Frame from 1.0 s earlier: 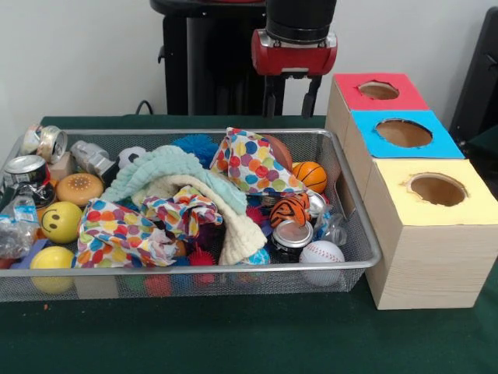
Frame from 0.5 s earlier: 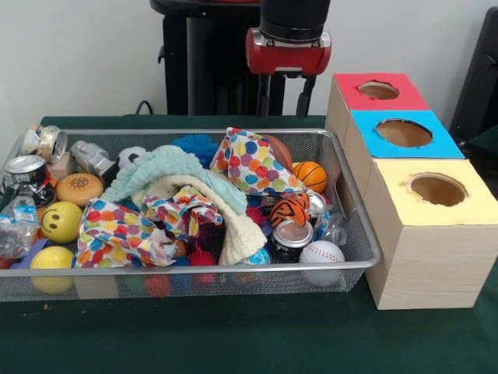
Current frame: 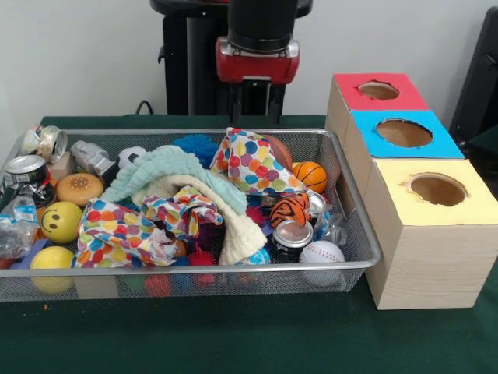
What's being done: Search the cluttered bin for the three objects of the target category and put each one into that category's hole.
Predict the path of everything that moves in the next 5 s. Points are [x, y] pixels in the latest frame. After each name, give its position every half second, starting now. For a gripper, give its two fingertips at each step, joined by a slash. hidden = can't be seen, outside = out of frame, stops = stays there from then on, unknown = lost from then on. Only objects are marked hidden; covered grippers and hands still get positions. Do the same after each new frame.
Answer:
mint knitted cloth: [172, 175] [172, 175] [167, 179] [159, 178] stops
cream knitted cloth: [216, 213] [216, 213] [222, 218] [223, 219] stops
gripper: [260, 125]/[231, 125] [228, 142]/[199, 140] [204, 168]/[175, 166] [160, 179]/[130, 176] [112, 137]/[81, 132] [80, 124]/[48, 119] [103, 152]/[72, 149] [111, 157]/[79, 155] [118, 161]/[86, 160] [117, 168]/[84, 167] [114, 190]/[79, 188]

